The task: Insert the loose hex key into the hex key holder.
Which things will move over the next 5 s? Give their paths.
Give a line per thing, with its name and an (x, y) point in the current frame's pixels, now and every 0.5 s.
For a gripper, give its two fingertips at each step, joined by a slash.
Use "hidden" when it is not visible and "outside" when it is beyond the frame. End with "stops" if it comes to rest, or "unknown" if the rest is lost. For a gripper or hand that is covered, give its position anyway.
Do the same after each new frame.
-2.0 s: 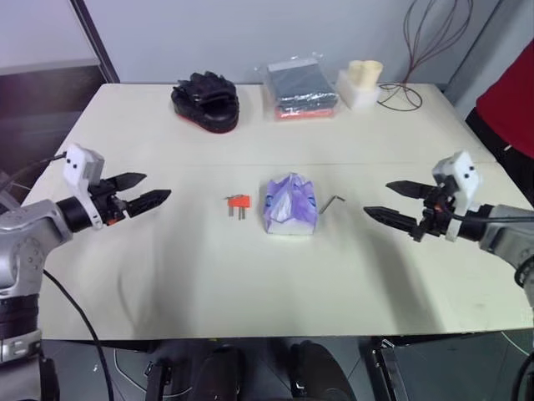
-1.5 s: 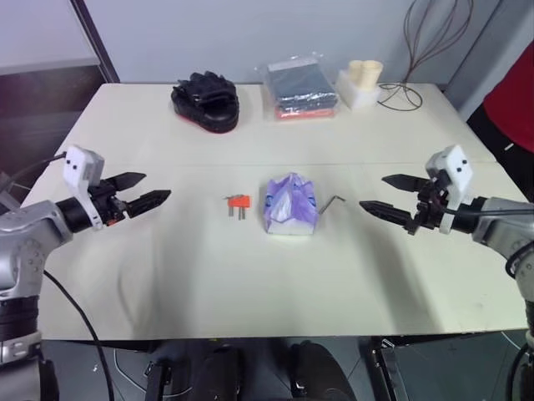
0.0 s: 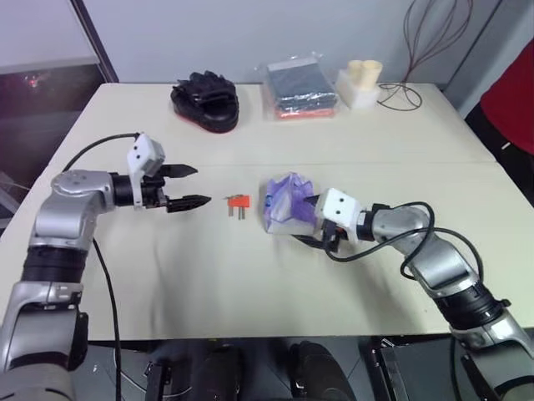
purple tissue pack: (290, 206) (295, 196) (340, 124) (401, 138) (403, 159) (408, 163) (407, 163) (406, 162) (397, 160) (394, 159) (390, 157)
orange hex key holder: (239, 203) (239, 203) (239, 203) (237, 203) (235, 203) (238, 203) (237, 203) (236, 203) (229, 204) (219, 205) (215, 206)
left gripper: (199, 170)/(212, 198) (190, 170)/(209, 195) (190, 170)/(209, 194) (196, 169)/(217, 192) (195, 169)/(215, 192) (186, 170)/(205, 193) (176, 170)/(193, 196) (174, 184)/(191, 211) (174, 186)/(194, 211) (173, 185)/(194, 210) (174, 181)/(195, 206)
right gripper: (291, 235)/(303, 199) (287, 216)/(307, 193) (333, 137)/(356, 119) (389, 147)/(411, 132) (382, 150)/(418, 124) (323, 151)/(350, 119) (270, 200)/(281, 169) (245, 212)/(254, 183) (238, 211)/(249, 188) (225, 209)/(230, 200) (222, 224)/(229, 200)

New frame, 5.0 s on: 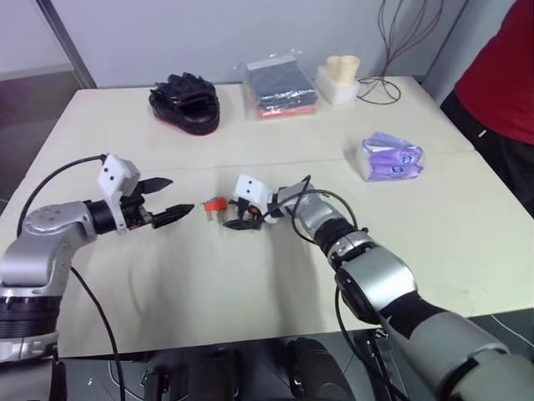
orange hex key holder: (215, 206) (214, 206) (212, 206) (208, 208) (206, 209) (205, 210) (205, 211) (241, 154) (256, 142) (249, 143) (249, 150)
left gripper: (174, 181)/(195, 206) (174, 181)/(195, 206) (170, 181)/(192, 203) (170, 180)/(192, 202) (170, 178)/(192, 200) (169, 177)/(192, 199) (169, 176)/(192, 199) (179, 157)/(199, 180) (228, 137)/(241, 155) (242, 134)/(254, 152) (251, 136)/(258, 147)
right gripper: (222, 224)/(229, 200) (229, 226)/(234, 204) (225, 210)/(230, 200) (210, 220)/(217, 202) (206, 221)/(213, 205) (206, 218)/(213, 206) (209, 217)/(214, 208) (249, 161)/(251, 146) (267, 150)/(264, 132) (261, 151)/(257, 133) (261, 158)/(257, 140)

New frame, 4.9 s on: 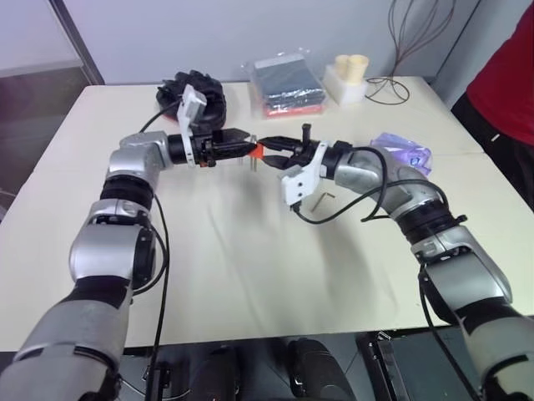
purple tissue pack: (399, 157) (399, 157) (399, 157) (399, 157) (398, 157) (396, 158) (396, 158) (396, 158) (392, 161) (389, 164) (391, 166)
orange hex key holder: (249, 150) (249, 150) (249, 150) (249, 147) (247, 150) (241, 168) (246, 171) (252, 173) (249, 171) (246, 169) (244, 167)
left gripper: (250, 135)/(258, 146) (253, 140)/(260, 148) (248, 140)/(259, 158) (253, 148)/(259, 153) (251, 151)/(258, 156) (246, 170)/(251, 174) (251, 172)/(257, 176) (257, 175)/(263, 179) (254, 172)/(260, 176) (251, 170)/(257, 174) (249, 168)/(255, 172)
right gripper: (261, 158)/(258, 140) (260, 157)/(256, 140) (260, 155)/(256, 138) (260, 157)/(257, 135) (269, 172)/(271, 137) (300, 178)/(325, 166) (300, 185)/(327, 175) (301, 192)/(329, 183) (307, 192)/(332, 189) (307, 196)/(334, 193) (300, 198)/(335, 194)

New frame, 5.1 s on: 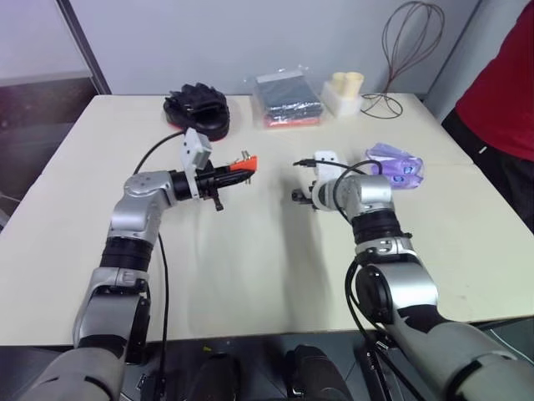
purple tissue pack: (392, 166) (390, 167) (386, 167) (404, 159) (403, 158) stops
orange hex key holder: (244, 166) (243, 165) (240, 164) (254, 149) (279, 131) (287, 122) (285, 118) stops
metal hex key: (320, 200) (319, 200) hidden (327, 90) (310, 70) (303, 68) (304, 77) (304, 82) (305, 79) (300, 85) (299, 84)
left gripper: (249, 167)/(255, 171) (249, 166)/(255, 170) (246, 165)/(252, 169) (259, 150)/(265, 155) (283, 133)/(290, 139) (291, 123)/(299, 128) (289, 120)/(297, 125) stops
right gripper: (299, 198)/(335, 194) (318, 196)/(325, 195) (318, 192)/(324, 190) (325, 87)/(331, 85) (308, 57)/(314, 56) (300, 51)/(306, 50) (300, 60)/(306, 60) (301, 66)/(307, 66) (302, 61)/(308, 61) (296, 68)/(302, 68) (296, 68)/(301, 67)

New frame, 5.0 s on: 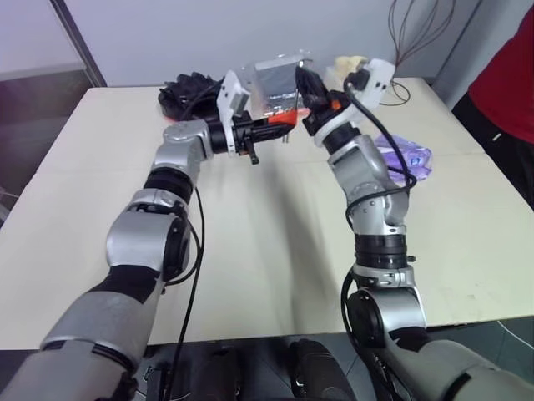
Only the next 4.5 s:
orange hex key holder: (282, 119) (281, 120) (279, 121) (279, 118) (279, 115) (277, 118) (263, 141) (252, 173) (246, 198) (244, 196)
metal hex key: (299, 84) (296, 89) (293, 94) (291, 102) (290, 110) (286, 120) (273, 143) (262, 174) (256, 200) (254, 198)
left gripper: (286, 120)/(295, 125) (285, 121)/(293, 126) (284, 122)/(291, 127) (284, 119)/(291, 124) (284, 117)/(291, 122) (281, 120)/(288, 125) (268, 143)/(273, 146) (257, 175)/(262, 177) (252, 200)/(257, 202) (250, 200)/(255, 199)
right gripper: (296, 68)/(301, 67) (293, 74)/(299, 72) (290, 79)/(296, 78) (281, 88)/(299, 86) (272, 98)/(302, 94) (272, 109)/(305, 103) (283, 134)/(315, 123) (289, 150)/(319, 135) stops

